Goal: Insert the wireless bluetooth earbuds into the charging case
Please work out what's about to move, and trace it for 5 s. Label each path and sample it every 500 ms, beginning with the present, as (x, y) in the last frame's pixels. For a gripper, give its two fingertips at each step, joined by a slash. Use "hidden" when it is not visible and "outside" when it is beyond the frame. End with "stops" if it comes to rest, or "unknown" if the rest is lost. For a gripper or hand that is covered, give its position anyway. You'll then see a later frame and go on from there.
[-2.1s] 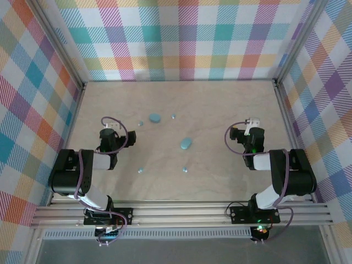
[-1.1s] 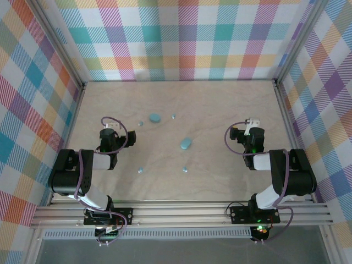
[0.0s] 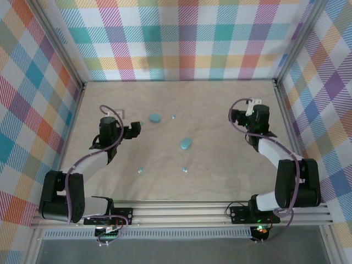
light blue charging case: (186, 144) (186, 144) (186, 144) (186, 144) (186, 144) (186, 144) (186, 144) (186, 143) (188, 142) (190, 141) (193, 140)
robot's left gripper: (120, 124)/(137, 123) (171, 142)/(184, 149) (180, 146)/(193, 153) (174, 143)/(185, 148) (179, 144)/(189, 150) (180, 145)/(186, 150) (180, 144)/(188, 151) (180, 142)/(189, 148) (185, 143)/(189, 146) (186, 143)/(190, 147) (190, 141)/(193, 145)
robot's right gripper: (233, 110)/(252, 111) (203, 120)/(219, 122) (199, 136)/(214, 137) (207, 140)/(224, 143) (211, 138)/(228, 143) (211, 134)/(226, 141) (210, 132)/(223, 137) (210, 137)/(224, 143) (209, 138)/(223, 145) (203, 139)/(213, 146) (199, 137)/(206, 146)

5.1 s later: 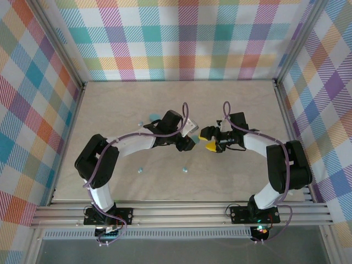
light blue charging case: (194, 140) (196, 140) (198, 136) (201, 122) (203, 113) stops
robot's left gripper: (191, 141)/(194, 145) (194, 141)/(197, 145) (193, 136)/(199, 142) (181, 123)/(190, 133) (191, 117)/(196, 127) (200, 117)/(205, 128) (199, 115)/(204, 123) (199, 111)/(204, 120) stops
robot's right gripper: (198, 137)/(205, 145) (197, 135)/(200, 141) (198, 134)/(199, 136) (204, 117)/(204, 121) (206, 108)/(206, 111) stops

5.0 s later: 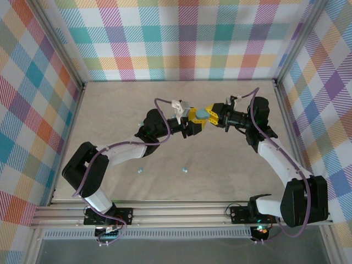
light blue charging case: (202, 114) (202, 114) (202, 114) (202, 114) (203, 114) (198, 113) (192, 120) (186, 129) (184, 132) (182, 135) (179, 137)
robot's left gripper: (201, 112)/(205, 121) (200, 112)/(205, 119) (200, 111)/(205, 120) (201, 112)/(205, 120) (202, 115)/(204, 119) (199, 115)/(201, 119) (187, 122)/(189, 126) (184, 130)/(186, 135) (183, 130)/(184, 135) (183, 134)/(185, 139) (178, 142)/(181, 146)
robot's right gripper: (206, 110)/(206, 114) (206, 111)/(206, 115) (206, 111)/(206, 115) (206, 111)/(206, 115) (206, 110)/(206, 114) (208, 109)/(208, 118) (202, 120)/(210, 115) (191, 135)/(197, 121) (187, 132)/(193, 120) (186, 126)/(194, 115) (184, 126)/(193, 118)

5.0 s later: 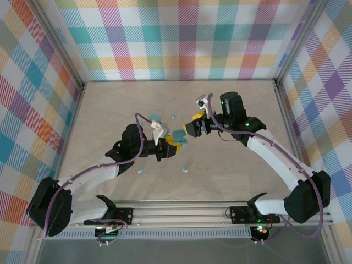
light blue charging case: (179, 137) (170, 140) (159, 143) (148, 145) (146, 146) (145, 147) (151, 144) (159, 140) (170, 136) (177, 135) (178, 136)
robot's left gripper: (178, 142)/(180, 146) (169, 145)/(172, 149) (159, 148)/(162, 151) (146, 150)/(151, 153) (145, 151)/(149, 154) (144, 151)/(149, 154) (145, 152)/(149, 155) (153, 149)/(157, 153) (171, 138)/(174, 142) (176, 141)/(178, 145) (177, 141)/(179, 146)
robot's right gripper: (184, 126)/(193, 118) (194, 134)/(203, 132) (201, 160)/(206, 159) (186, 168)/(189, 167) (183, 169)/(187, 167) (183, 170)/(187, 168) (184, 168)/(187, 167) (190, 144)/(192, 143) (181, 138)/(182, 137) stops

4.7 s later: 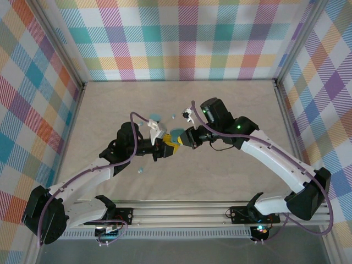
light blue charging case: (178, 136) (178, 136) (178, 136) (179, 136) (179, 136) (180, 136) (177, 134) (172, 131) (158, 135) (143, 140) (127, 145)
light blue earbud: hidden hidden hidden (181, 144) (182, 143) (182, 143) (180, 140) (176, 136) (163, 138) (147, 141) (131, 145)
robot's left gripper: (176, 141)/(178, 146) (177, 142)/(179, 146) (178, 142)/(180, 147) (178, 142)/(180, 146) (179, 142)/(180, 147) (179, 142)/(180, 147) (180, 140)/(181, 145) (174, 136)/(177, 141) (147, 138)/(152, 141) (130, 145)/(136, 149) (124, 149)/(130, 153)
robot's right gripper: (180, 139)/(181, 138) (182, 137)/(183, 136) (181, 139)/(182, 138) (182, 139)/(184, 138) (181, 140)/(184, 138) (181, 140)/(185, 137) (184, 139)/(189, 136) (188, 131)/(193, 129) (181, 138)/(185, 138) (154, 158)/(157, 157) (140, 170)/(144, 169)

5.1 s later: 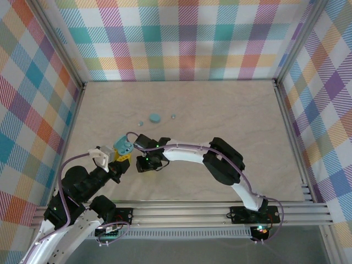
light blue charging case: (124, 146) (124, 146) (124, 146) (124, 146) (130, 144) (145, 140) (159, 136) (173, 127) (189, 124) (199, 125) (201, 128)
light blue earbud: (128, 146) (128, 146) (129, 146) (129, 146) (135, 144) (150, 142) (164, 138) (177, 130) (194, 127) (203, 128) (203, 131)
light blue earbud: hidden (140, 170) hidden hidden hidden hidden hidden hidden (219, 130) (213, 131) (203, 132)
robot's left gripper: (124, 150)/(130, 153) (124, 150)/(130, 153) (124, 150)/(130, 153) (124, 150)/(130, 153) (130, 148)/(135, 151) (145, 145)/(149, 148) (158, 140)/(162, 143) (173, 132)/(177, 136) (192, 131)/(195, 136) (197, 128)/(200, 133) (200, 132)/(202, 137)
robot's right gripper: (140, 169)/(145, 168) (138, 168)/(144, 166) (138, 171)/(144, 168) (140, 169)/(142, 168) (157, 160)/(160, 160) (182, 151)/(184, 151) (200, 141)/(202, 141) (207, 134)/(209, 134) (220, 128)/(223, 128) (216, 128)/(218, 128) (205, 129)/(207, 129)

